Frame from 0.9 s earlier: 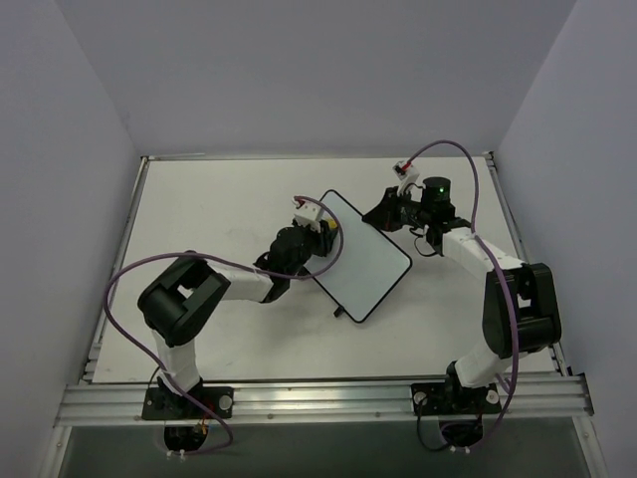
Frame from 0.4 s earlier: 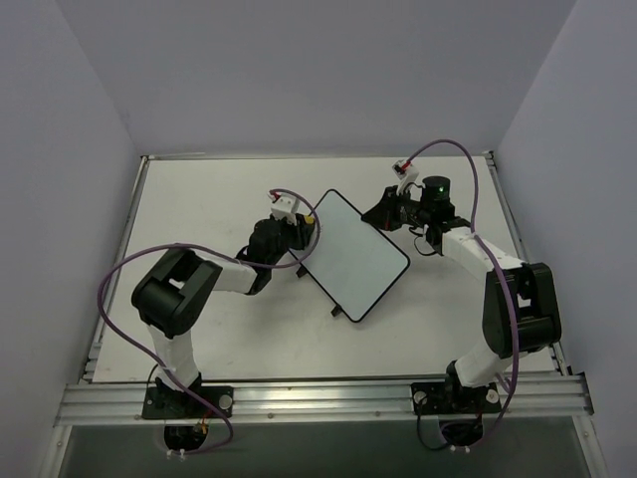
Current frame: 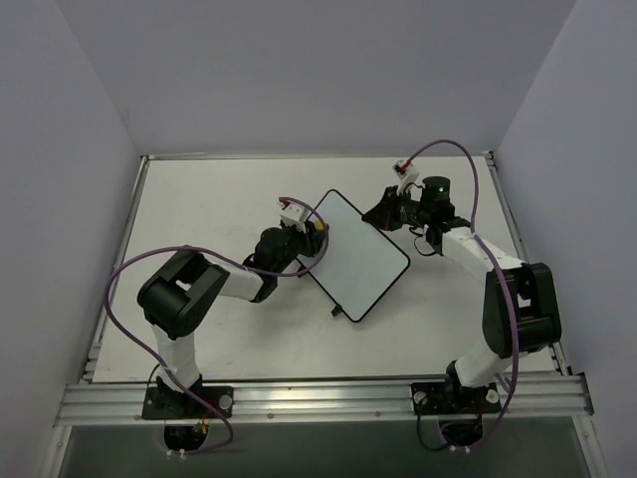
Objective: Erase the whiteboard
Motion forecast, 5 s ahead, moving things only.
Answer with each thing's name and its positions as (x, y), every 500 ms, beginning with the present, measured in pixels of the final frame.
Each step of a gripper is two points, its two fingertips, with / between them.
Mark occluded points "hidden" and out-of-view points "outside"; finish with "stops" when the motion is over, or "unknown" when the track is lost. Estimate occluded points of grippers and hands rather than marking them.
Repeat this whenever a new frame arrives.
yellow eraser: (318, 227) (317, 221) (324, 222) (342, 230) (311, 218) (325, 226) (364, 249) (389, 281) (385, 294) (350, 271) (310, 238)
robot's left gripper: (318, 228)/(327, 232) (315, 223)/(323, 226) (325, 223)/(333, 227) (342, 230)/(350, 234) (304, 220)/(312, 222) (323, 223)/(332, 227) (362, 247)/(371, 253) (388, 280)/(396, 288) (384, 294)/(391, 302) (345, 267)/(354, 273) (301, 236)/(312, 238)
robot's right gripper: (362, 218)/(364, 217) (361, 217)/(363, 217) (361, 217)/(363, 217) (361, 217)/(363, 217) (360, 217)/(362, 217) (361, 217)/(362, 217) (361, 217)/(363, 217) (354, 218)/(355, 217) (350, 218)/(352, 217) (350, 224)/(352, 223) (346, 228)/(352, 225)

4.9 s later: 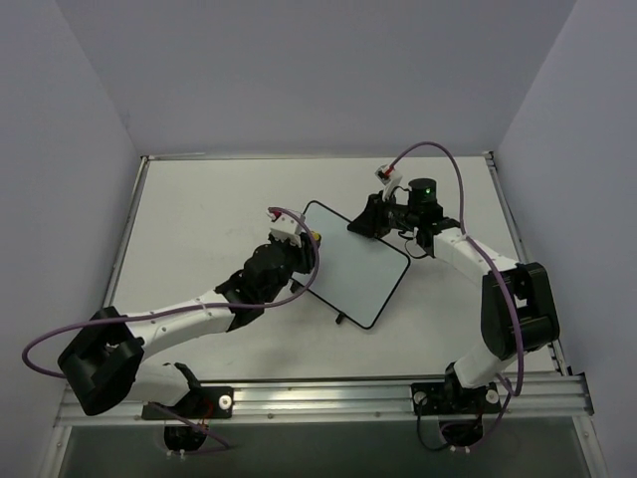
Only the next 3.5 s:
yellow eraser: (314, 239) (286, 234) (263, 218) (232, 206) (209, 202) (201, 207) (201, 207) hidden
robot's left gripper: (308, 237)/(318, 241) (277, 231)/(288, 232) (257, 219)/(268, 218) (221, 193)/(231, 188) (199, 196)/(209, 190) (195, 197)/(211, 188) (240, 151)/(270, 141) (236, 200)/(269, 202)
robot's right gripper: (348, 226)/(352, 224) (340, 233)/(356, 226) (340, 218)/(360, 211) (354, 186)/(379, 185) (360, 191)/(387, 190) (360, 192)/(388, 191) (371, 182)/(402, 182) (399, 175)/(436, 178)

